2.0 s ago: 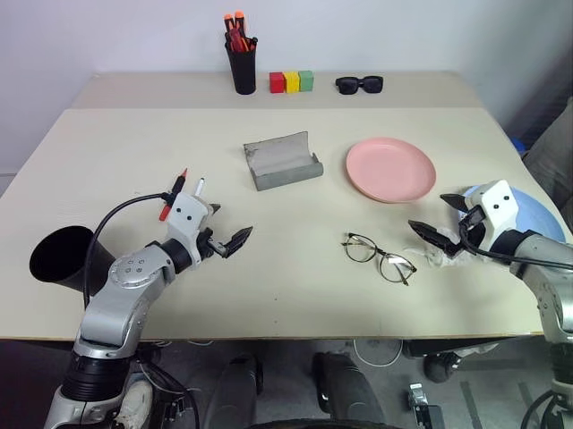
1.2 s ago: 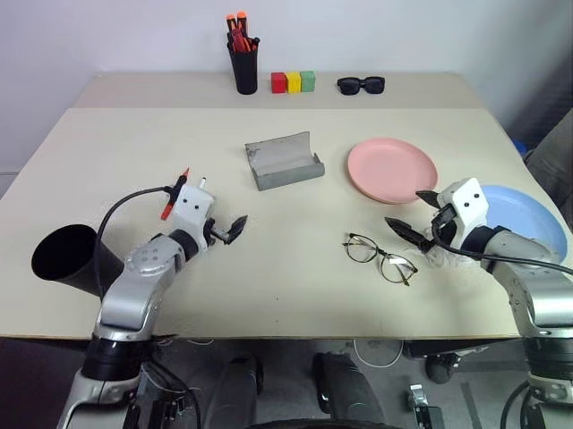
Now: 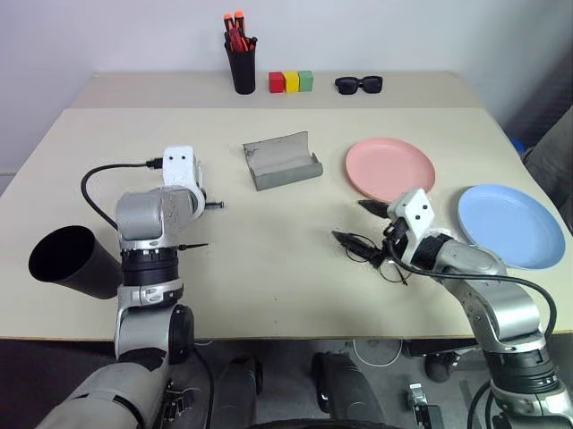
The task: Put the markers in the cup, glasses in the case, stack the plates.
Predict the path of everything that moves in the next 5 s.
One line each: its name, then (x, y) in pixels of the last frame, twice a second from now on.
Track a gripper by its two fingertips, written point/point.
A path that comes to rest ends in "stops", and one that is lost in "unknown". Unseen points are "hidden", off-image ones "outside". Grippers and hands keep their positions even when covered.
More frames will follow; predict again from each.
white marker: hidden (68, 49) (32, 99) (16, 191) hidden hidden hidden hidden hidden hidden hidden
red and black marker: hidden (175, 194) (175, 194) (175, 194) (175, 194) (175, 194) (175, 194) (166, 167) (145, 101) (18, 120) (14, 210)
left gripper: (188, 202)/(194, 203) (98, 97)/(106, 97) (45, 121)/(53, 121) (27, 204)/(34, 203) (11, 247)/(59, 223) (48, 150)/(114, 139) (131, 194)/(169, 192) (149, 188)/(168, 189) (152, 132)/(158, 131) (39, 156)/(50, 152) (33, 239)/(45, 233)
right gripper: (357, 202)/(331, 231) (301, 223)/(286, 261) (284, 229)/(271, 268) (279, 230)/(266, 269) (278, 231)/(264, 270) (276, 231)/(262, 269) (273, 233)/(258, 270) (275, 233)/(258, 269) (277, 232)/(261, 268) (270, 231)/(256, 268) (259, 234)/(246, 273)

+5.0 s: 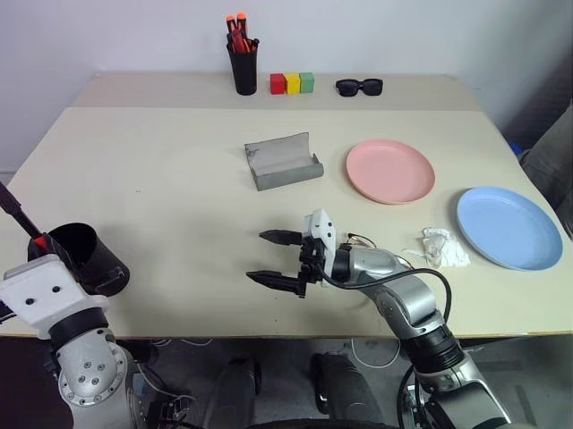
red and black marker: (14, 210) (84, 212) (177, 227) (180, 229) (176, 230) (170, 234) hidden (89, 154) (41, 204) (13, 236) (24, 234)
left gripper: (33, 239)/(45, 233) (13, 248)/(69, 226) (8, 250)/(74, 224) (0, 193)/(67, 174) (148, 220)/(189, 202) (157, 228)/(169, 221) (133, 181)/(141, 178) (83, 151)/(94, 147) (36, 201)/(46, 195) (7, 233)/(18, 226) (13, 230)/(25, 223)
right gripper: (259, 234)/(246, 273) (259, 233)/(245, 271) (259, 233)/(244, 271) (260, 234)/(245, 272) (263, 229)/(248, 265) (269, 227)/(253, 262) (270, 226)/(255, 262) (269, 225)/(256, 263) (265, 230)/(253, 269) (260, 234)/(249, 275) (257, 235)/(248, 275)

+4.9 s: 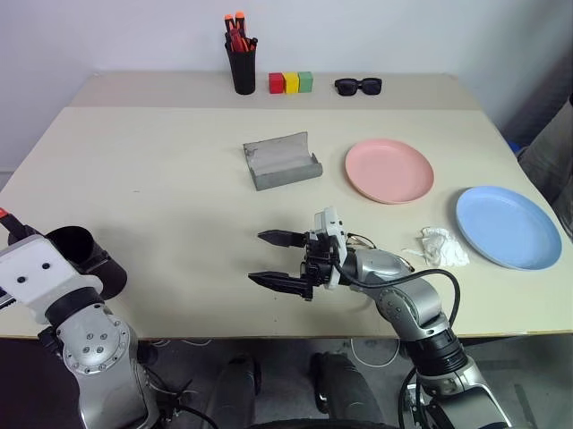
red and black marker: (24, 234) (26, 233) (30, 230) (32, 229) (51, 237) (74, 247) (93, 256) stops
grey glasses case: (283, 162) (283, 162) (283, 162) (283, 162) (283, 162) (283, 162) (283, 162) (282, 184) (281, 206) (279, 215) (278, 215)
left gripper: (13, 231)/(25, 223) (14, 230)/(27, 223) (21, 228)/(33, 221) (23, 228)/(36, 221) (89, 209)/(106, 207) (171, 186)/(194, 188) (252, 166)/(278, 173) (259, 194)/(275, 201) (266, 222)/(273, 229) (275, 212)/(279, 230) (291, 253)/(298, 279)
right gripper: (257, 235)/(248, 275) (256, 235)/(247, 275) (258, 226)/(249, 265) (257, 223)/(247, 263) (268, 215)/(255, 253) (282, 206)/(265, 241) (313, 196)/(292, 227) (340, 207)/(315, 237) (367, 218)/(339, 247) (380, 221)/(355, 252) (392, 224)/(369, 260)

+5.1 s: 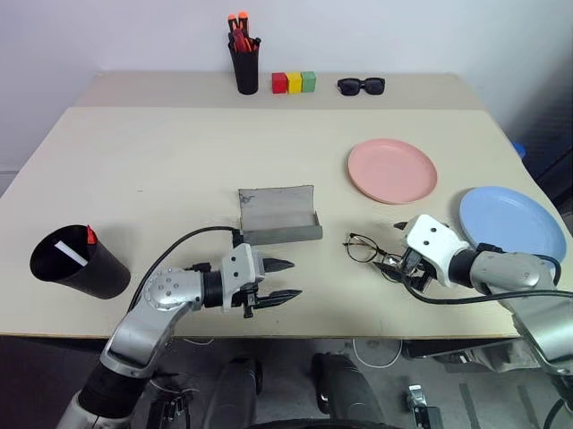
grey glasses case: (278, 215) (278, 215) (278, 215) (278, 215) (278, 215) (278, 217) (278, 218) (278, 223) (280, 231) stops
thin-framed eyeglasses: (380, 258) (361, 240) (338, 217) (298, 208) (278, 226) (278, 226) (278, 226) (278, 226) hidden hidden hidden
pink plate: (390, 170) (390, 170) (390, 170) (390, 170) (390, 170) (390, 170) (390, 170) (390, 170) (390, 170) (396, 165) (474, 166)
left gripper: (295, 265)/(302, 291) (280, 259)/(291, 281) (264, 249)/(280, 266) (245, 248)/(263, 262) (234, 249)/(252, 261) (242, 220)/(256, 229) (249, 191)/(259, 197) (257, 189)/(261, 192) (272, 240)/(275, 245) (285, 238)/(286, 241) (322, 227)/(324, 232)
right gripper: (394, 225)/(372, 262) (370, 217)/(356, 241) (341, 204)/(336, 213) (298, 194)/(296, 202) (282, 206)/(279, 225) (306, 208)/(300, 231) (330, 209)/(321, 237) (343, 209)/(332, 239) (376, 182)/(356, 202) (374, 190)/(368, 200) (440, 194)/(434, 204)

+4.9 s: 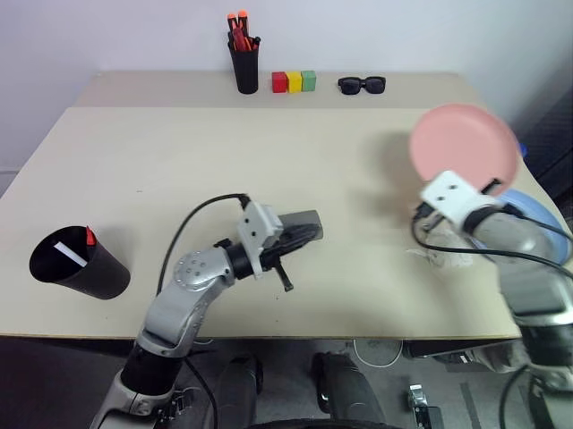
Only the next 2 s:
pink plate: (465, 152) (512, 223) stops
crumpled white tissue: (444, 248) (444, 248) (444, 248) (458, 229) (487, 213)
left gripper: (316, 225)/(318, 230) (347, 236)/(348, 240) (340, 239)/(341, 242) (340, 239)/(341, 242) (326, 231)/(327, 234)
right gripper: (430, 185)/(424, 195) (483, 228)/(476, 241) (459, 238)/(436, 256) (475, 217)/(470, 225) (495, 206)/(489, 214)

